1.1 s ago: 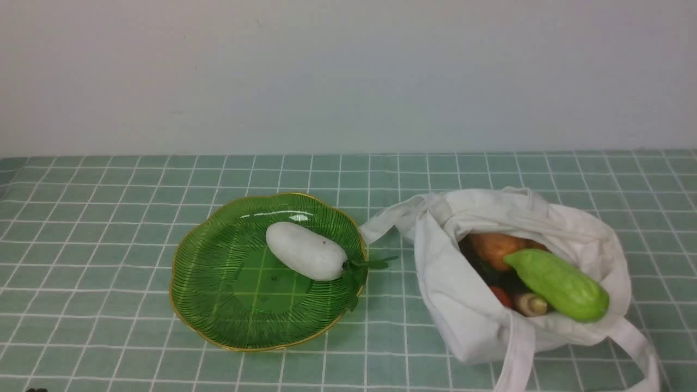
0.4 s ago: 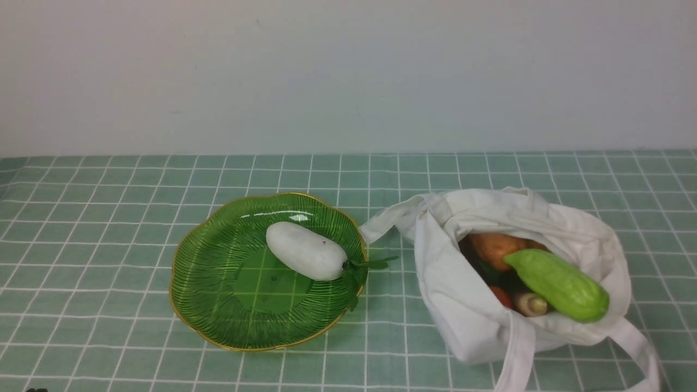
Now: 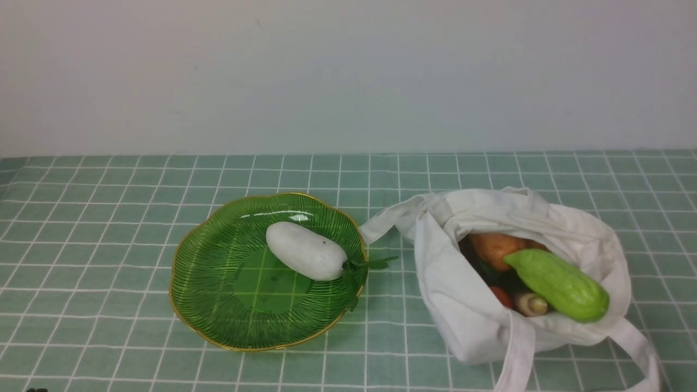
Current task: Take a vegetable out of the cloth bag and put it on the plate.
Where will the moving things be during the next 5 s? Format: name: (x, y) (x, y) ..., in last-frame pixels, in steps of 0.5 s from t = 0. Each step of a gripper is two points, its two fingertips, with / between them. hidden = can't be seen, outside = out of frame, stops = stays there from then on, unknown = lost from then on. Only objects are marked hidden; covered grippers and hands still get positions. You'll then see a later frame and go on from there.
light green gourd: (559, 284) (559, 284) (559, 284) (559, 284) (559, 284) (558, 284) (531, 279) (406, 246) (333, 248) (294, 274) (264, 294)
robot's right gripper: outside outside outside outside (628, 250)/(651, 248) (545, 283)/(588, 273) (543, 282)/(572, 275) (455, 186)/(483, 180) (288, 267)/(315, 255) (264, 248)/(305, 221) outside

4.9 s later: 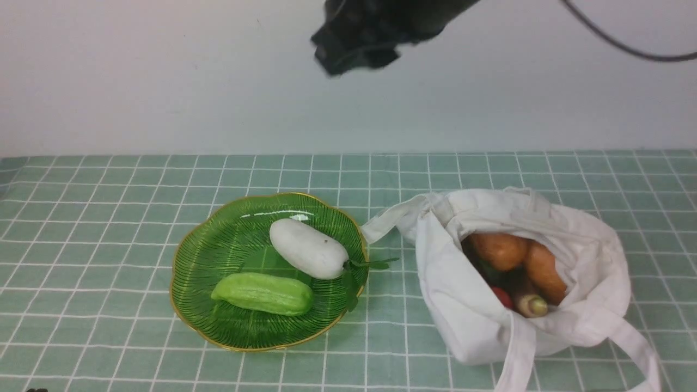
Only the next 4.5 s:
robot's right gripper: (332, 57)/(354, 42) outside outside (692, 322)/(692, 322) (690, 345)/(690, 345) outside outside stops

